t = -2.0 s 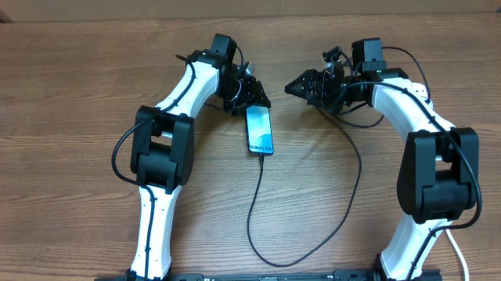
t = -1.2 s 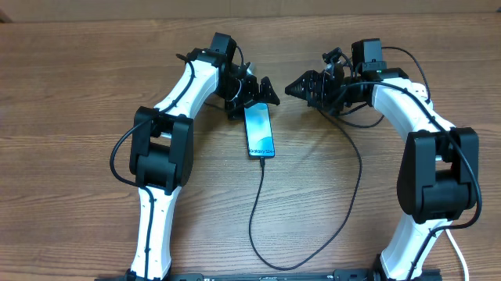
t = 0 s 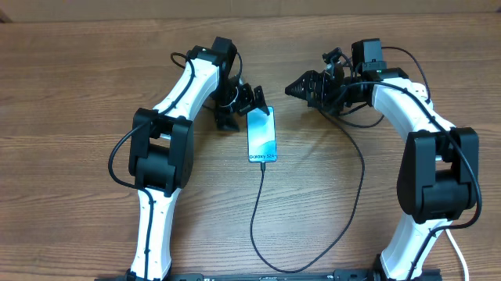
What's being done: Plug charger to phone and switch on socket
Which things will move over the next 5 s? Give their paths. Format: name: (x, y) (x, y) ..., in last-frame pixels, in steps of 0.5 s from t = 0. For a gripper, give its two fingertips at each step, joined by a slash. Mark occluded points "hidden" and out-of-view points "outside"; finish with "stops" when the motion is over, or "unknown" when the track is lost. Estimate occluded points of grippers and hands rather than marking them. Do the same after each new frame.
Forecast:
robot's left gripper: (239, 129)/(268, 113) (222, 131)/(254, 121) (216, 115)/(254, 106) stops
robot's right gripper: (288, 92)/(308, 102) (288, 91)/(308, 101) (289, 91)/(310, 101) (290, 90)/(312, 99) (305, 74)/(328, 88) (398, 38)/(429, 57) (498, 70)/outside (447, 86)/(466, 107) (422, 95)/(440, 113) (412, 98)/(431, 115) (409, 97)/(429, 113)

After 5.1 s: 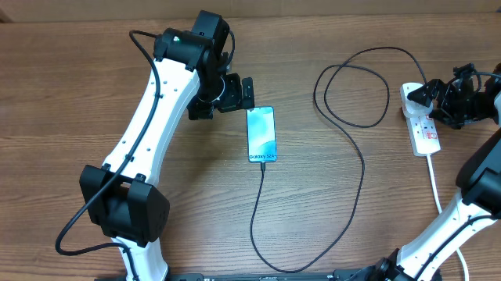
robot's right gripper: (409, 97)/(429, 113) (408, 97)/(428, 113) (403, 98)/(424, 113) (403, 99)/(424, 113) (402, 100)/(423, 114) (384, 110)/(400, 130) (385, 107)/(401, 128) (407, 108)/(429, 131) (435, 95)/(464, 121) (440, 92)/(470, 118) (440, 92)/(471, 119)

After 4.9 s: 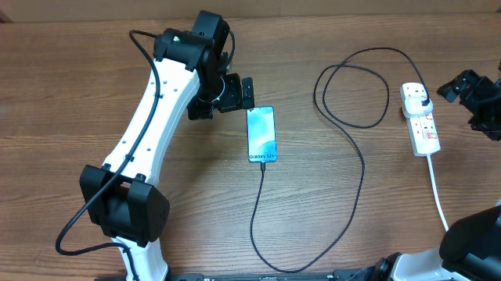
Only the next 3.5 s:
robot's left gripper: (212, 116)/(251, 107) (212, 116)/(250, 107) (217, 103)/(259, 103) (192, 131)/(236, 132) (167, 134)/(206, 135) (150, 149)/(191, 158) (138, 163)/(177, 161) (136, 165)/(178, 165)

